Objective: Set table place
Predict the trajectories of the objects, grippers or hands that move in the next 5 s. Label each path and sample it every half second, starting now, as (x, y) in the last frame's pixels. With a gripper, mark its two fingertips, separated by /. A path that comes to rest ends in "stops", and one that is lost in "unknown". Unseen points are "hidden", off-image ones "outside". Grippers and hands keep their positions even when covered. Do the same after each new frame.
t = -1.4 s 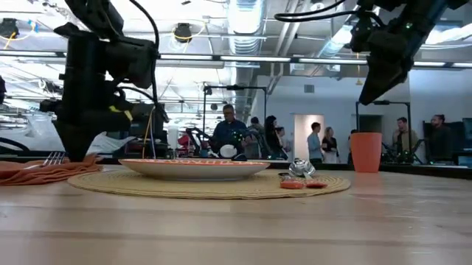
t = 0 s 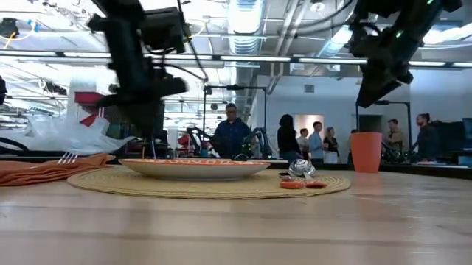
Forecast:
orange cup: (366, 152) (366, 152) (366, 152) (366, 152) (366, 152) (352, 147) (331, 142) (323, 149) (321, 149) stops
left gripper: (147, 140)/(153, 138) (165, 123)/(170, 121) (184, 106)/(187, 105) (194, 97)/(197, 95) (191, 98)/(194, 97) (175, 114)/(178, 112) (157, 133)/(160, 132) (156, 133)/(160, 132) (157, 134)/(161, 132) (175, 113)/(178, 112) (176, 54)/(177, 55)
right gripper: (364, 107)/(358, 104) (361, 109)/(357, 107) (359, 112)/(356, 111) (358, 121)/(354, 121) (361, 141)/(357, 141) (350, 143)/(348, 141) (330, 137)/(330, 135) (323, 144)/(323, 142) (320, 141)/(321, 140) (317, 123)/(317, 123) (347, 80)/(347, 82)

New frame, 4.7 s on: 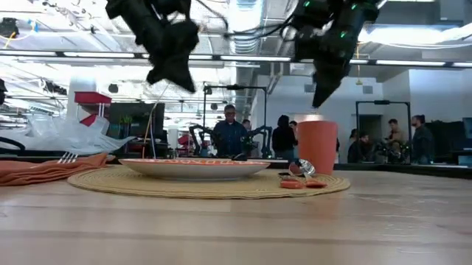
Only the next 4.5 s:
left gripper: (192, 92)/(195, 91) (166, 28)/(165, 31) (142, 71)/(142, 74) (141, 78)/(140, 81) (138, 89)/(137, 93) (133, 108)/(131, 111) stops
right gripper: (316, 107)/(314, 107) (369, 62)/(369, 65) (376, 65)/(379, 57) (373, 73)/(375, 65) (370, 79)/(372, 72) stops

